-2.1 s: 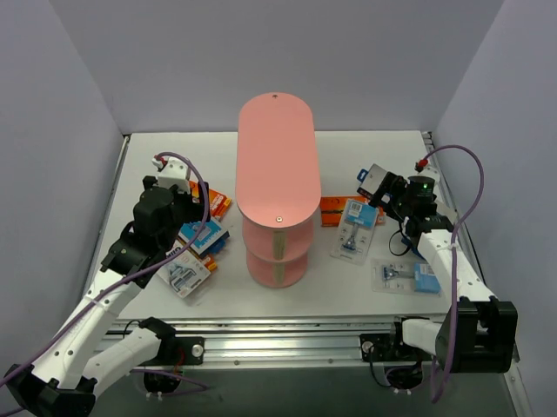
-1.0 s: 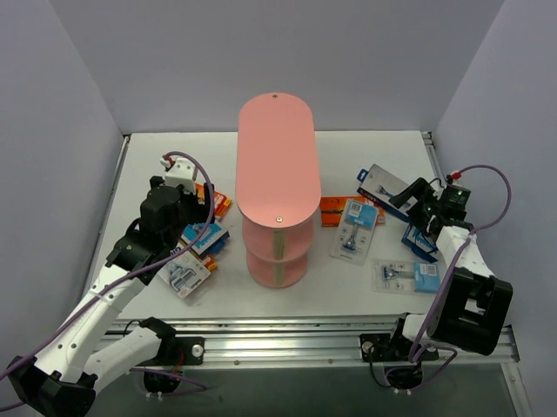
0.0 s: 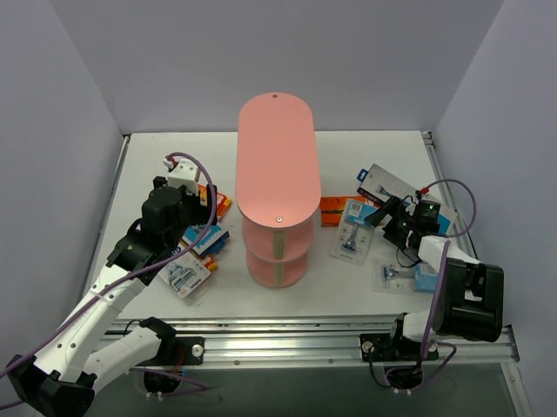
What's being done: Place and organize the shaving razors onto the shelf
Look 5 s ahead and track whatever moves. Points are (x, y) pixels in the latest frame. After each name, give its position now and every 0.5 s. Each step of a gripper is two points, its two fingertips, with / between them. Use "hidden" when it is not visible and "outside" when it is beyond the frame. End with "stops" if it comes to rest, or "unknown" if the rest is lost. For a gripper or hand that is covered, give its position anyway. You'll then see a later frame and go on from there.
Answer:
blue and grey Harry's razor box: (430, 228) (430, 228) (430, 228) (430, 228) (430, 228) (428, 225) (416, 218) (394, 207) (374, 197) stops
grey Harry's razor box: (389, 192) (389, 192) (389, 192) (389, 192) (389, 192) (387, 190) (380, 183) (367, 173) (357, 165) stops
orange razor pack: (352, 211) (352, 211) (352, 211) (352, 211) (352, 211) (352, 211) (350, 211) (345, 211) (341, 210) stops
robot's left gripper: (183, 193)/(215, 199) (183, 194)/(215, 200) (183, 195)/(215, 200) (186, 194)/(217, 200) (194, 196)/(225, 203) (196, 197)/(226, 204) (197, 197)/(227, 205) (196, 197)/(226, 204) stops
robot's right gripper: (366, 219)/(385, 234) (370, 199)/(389, 215) (382, 168)/(402, 184) (407, 184)/(430, 203) (432, 205)/(454, 230) (428, 223)/(449, 249) (422, 213)/(441, 237) (387, 202)/(409, 221) (372, 193)/(395, 208) (374, 193)/(400, 205) (358, 196)/(369, 197)

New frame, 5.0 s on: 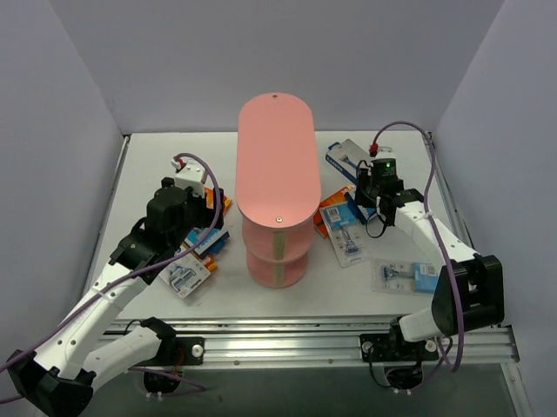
blue and grey Harry's razor box: (372, 196) (375, 197) (377, 197) (379, 197) (383, 206) (379, 198) (371, 176) (364, 149) (349, 129) (333, 121) (317, 113)
robot's right gripper: (357, 197)/(368, 197) (348, 208)/(358, 207) (348, 210)/(357, 209) (350, 208)/(356, 208) (355, 208)/(358, 208) (365, 186)/(368, 186) (369, 167)/(372, 168) (375, 132)/(379, 132) (360, 104)/(363, 105) (349, 82)/(352, 83) (344, 70)/(345, 70)

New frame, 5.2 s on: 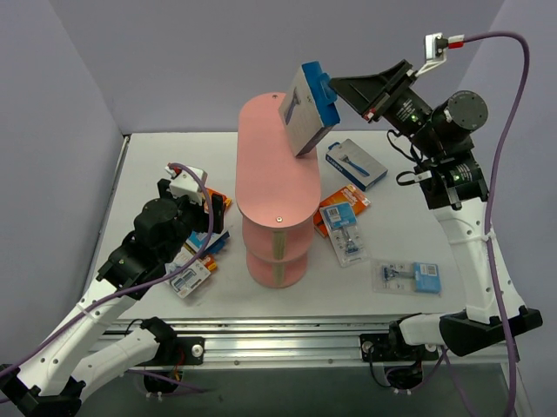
blue and grey Harry's razor box: (309, 109) (313, 106) (302, 113) (293, 124) (288, 127) (286, 124) (282, 122) stops
robot's right gripper: (330, 80)/(331, 81) (330, 81)/(331, 82) (352, 99)/(354, 100) (343, 114)/(344, 116) (334, 116)/(336, 118) (333, 109)/(334, 111) (329, 112)/(330, 114) stops

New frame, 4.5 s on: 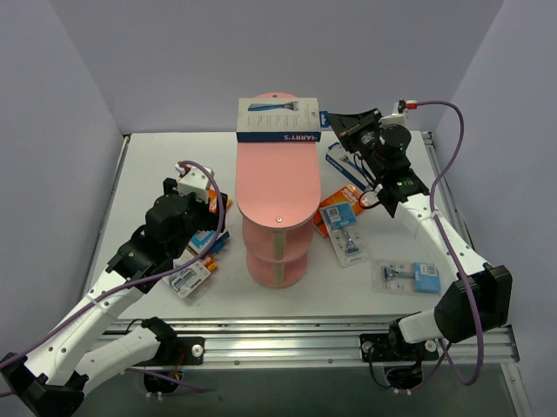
robot's right gripper: (328, 115)/(329, 117) (328, 114)/(329, 117) (328, 114)/(328, 116) (326, 111)/(327, 113) (329, 111)/(329, 113) (328, 109)/(329, 111) (327, 108)/(328, 111) (327, 108)/(328, 111) (325, 105)/(328, 113) (329, 103)/(334, 116) (374, 120)/(377, 134)

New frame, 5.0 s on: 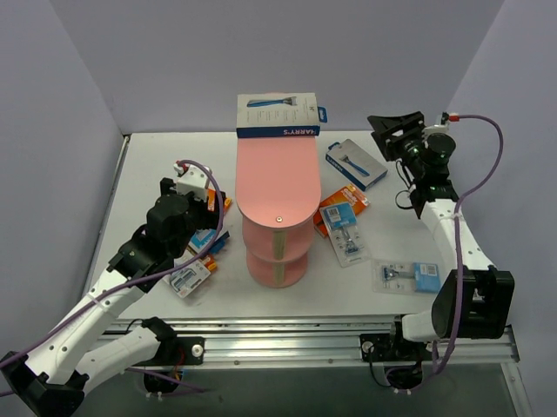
blue and grey Harry's razor box: (198, 226) (198, 226) (198, 226) (198, 226) (198, 226) (198, 226) (197, 223) (186, 209) (181, 203) stops
orange razor pack: (203, 198) (203, 198) (203, 198) (203, 198) (203, 198) (202, 198) (200, 197) (187, 187) (180, 183) stops
orange razor pack: (188, 248) (188, 248) (188, 248) (188, 248) (188, 248) (188, 248) (188, 248) (183, 241) stops
white Gillette razor blister pack: (178, 267) (178, 267) (178, 267) (178, 267) (178, 267) (177, 266) (171, 268) (163, 275) stops
robot's left gripper: (188, 193)/(220, 201) (180, 195)/(212, 202) (173, 202)/(204, 205) (174, 225)/(204, 229) (166, 229)/(196, 224) (174, 238)/(199, 225) (177, 240)/(199, 225) (171, 225)/(189, 209) (164, 215)/(182, 200) (178, 238)/(193, 219) (197, 235)/(210, 218)
robot's right gripper: (370, 117)/(374, 131) (384, 160)/(391, 174) (376, 174)/(383, 187) (374, 174)/(381, 187) (373, 177)/(379, 190) (372, 187)/(380, 201) (371, 190)/(380, 204) stops

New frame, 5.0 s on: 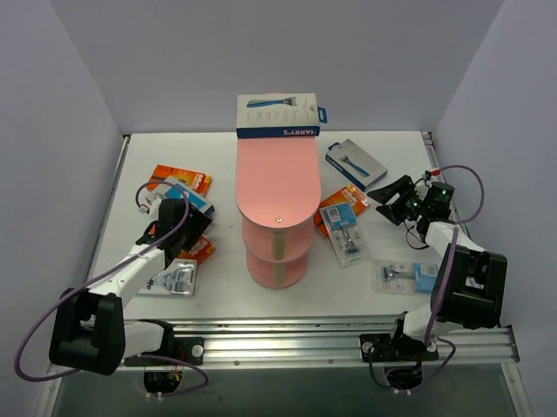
blue and grey Harry's razor box: (181, 203) (181, 203) (181, 203) (181, 203) (180, 202) (177, 202) (171, 202) (165, 208) (160, 215) (155, 200) (155, 173)
robot's left gripper: (197, 235)/(210, 218) (199, 228)/(210, 213) (202, 228)/(209, 218) (200, 230)/(206, 221) (198, 228)/(204, 221) (197, 227)/(202, 221) (196, 221)/(197, 220) (188, 216)/(188, 216) (174, 205)/(174, 205) (157, 184)/(157, 184) (162, 147)/(162, 147)

